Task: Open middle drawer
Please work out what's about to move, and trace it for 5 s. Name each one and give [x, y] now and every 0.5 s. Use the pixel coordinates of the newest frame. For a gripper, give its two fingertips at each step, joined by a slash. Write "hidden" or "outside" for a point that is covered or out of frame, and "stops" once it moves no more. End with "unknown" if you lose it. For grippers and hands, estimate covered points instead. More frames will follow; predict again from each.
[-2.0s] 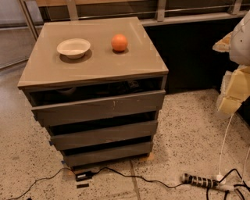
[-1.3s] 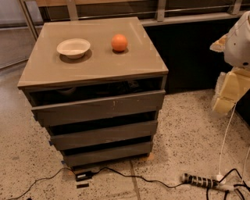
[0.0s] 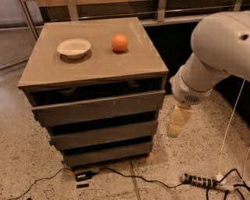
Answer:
robot gripper: [170, 81]/[172, 136] [164, 91]/[166, 141] [162, 94]/[163, 143] [156, 105]/[157, 151] [148, 115]/[149, 159] [141, 120]/[144, 162] [136, 125]/[138, 164] [133, 125]/[135, 164] [131, 125]/[133, 162] [130, 124]/[131, 161] [128, 123]/[129, 159]

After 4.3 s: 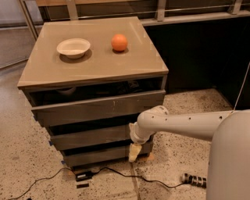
robot gripper: [130, 124]/[131, 161] [129, 124]/[130, 160] [127, 123]/[128, 158] [126, 123]/[127, 157] [126, 123]/[127, 156] [126, 122]/[127, 152] [126, 122]/[127, 152] [126, 123]/[127, 152] [126, 124]/[127, 153] [127, 125]/[128, 153] [128, 127]/[130, 154]

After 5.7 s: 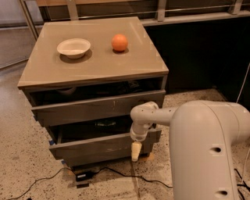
gray wooden drawer: [105, 137] [105, 138] [105, 140] [106, 141] [106, 143] stops
green soda can: [105, 124] [106, 126] [106, 129] [106, 132] [106, 135] stops
robot gripper: [132, 132]/[134, 161] [134, 135]/[136, 165] [136, 137]/[138, 169] [137, 139]/[140, 172] [140, 141]/[144, 176] [142, 141]/[147, 176] [141, 137]/[146, 172] [139, 134]/[144, 166] [137, 131]/[141, 160] [135, 132]/[139, 153] [136, 141]/[137, 147]

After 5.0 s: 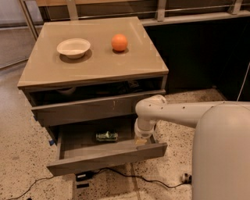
gray wooden drawer: [106, 145] [106, 145] [106, 145] [106, 145] [106, 145] [106, 145] [106, 145] [106, 147] [107, 148] [107, 150] [107, 152]
green soda can: [107, 136] [107, 137] [107, 137] [107, 137] [107, 137] [107, 137] [107, 137] [107, 139] [107, 141] [108, 144] [108, 147]
robot gripper: [136, 141]/[137, 147] [136, 143]/[137, 147] [135, 143]/[136, 146] [132, 141]/[133, 144] [130, 142]/[131, 145] [129, 144]/[130, 147] [127, 146]/[129, 150] [128, 149]/[129, 152] [129, 151]/[130, 154] [134, 154]/[135, 158] [137, 158]/[138, 161]

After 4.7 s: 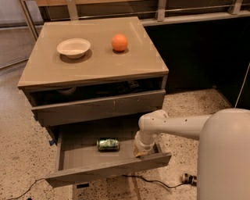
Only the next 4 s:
gray wooden drawer: [107, 151] [107, 153] [107, 155] [108, 156] [108, 156] [108, 158] [109, 161] [109, 163] [109, 163]
green soda can: [108, 145] [109, 149] [109, 153] [109, 153] [109, 153] [110, 156] [110, 162] [110, 170] [110, 176]
silver can: hidden hidden [76, 119] [76, 120] [76, 121] [76, 123] [76, 126] [76, 128] [76, 128]
robot gripper: [135, 155]/[136, 159] [137, 159]/[139, 162] [140, 162]/[141, 165] [141, 163]/[143, 166] [142, 164]/[143, 167] [139, 155]/[146, 170] [139, 146]/[151, 174] [143, 139]/[156, 176] [149, 134]/[161, 171]

